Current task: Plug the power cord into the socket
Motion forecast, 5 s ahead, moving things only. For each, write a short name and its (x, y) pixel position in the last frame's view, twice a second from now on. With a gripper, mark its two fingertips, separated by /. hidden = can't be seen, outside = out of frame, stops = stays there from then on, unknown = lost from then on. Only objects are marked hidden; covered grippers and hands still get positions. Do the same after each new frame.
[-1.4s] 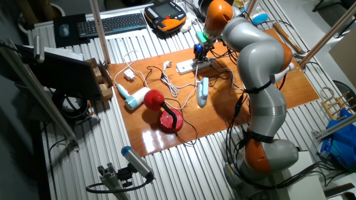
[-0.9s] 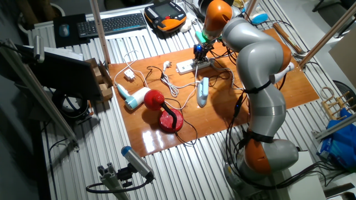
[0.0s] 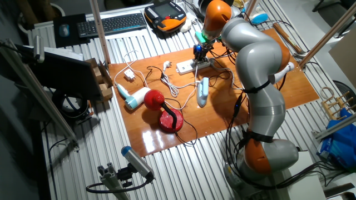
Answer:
gripper: (194, 62)/(196, 64) (194, 63)/(195, 65) (194, 63)/(195, 65) (194, 63)/(195, 65) (194, 63)/(196, 66) (194, 62)/(196, 65) (195, 58)/(197, 62) (195, 55)/(198, 59) (191, 55)/(191, 55) (190, 57)/(190, 57) (195, 58)/(195, 58)

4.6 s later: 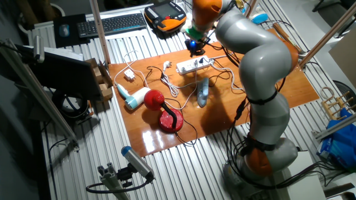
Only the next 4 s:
gripper: (191, 57)/(191, 57) (196, 58)/(196, 58) stops

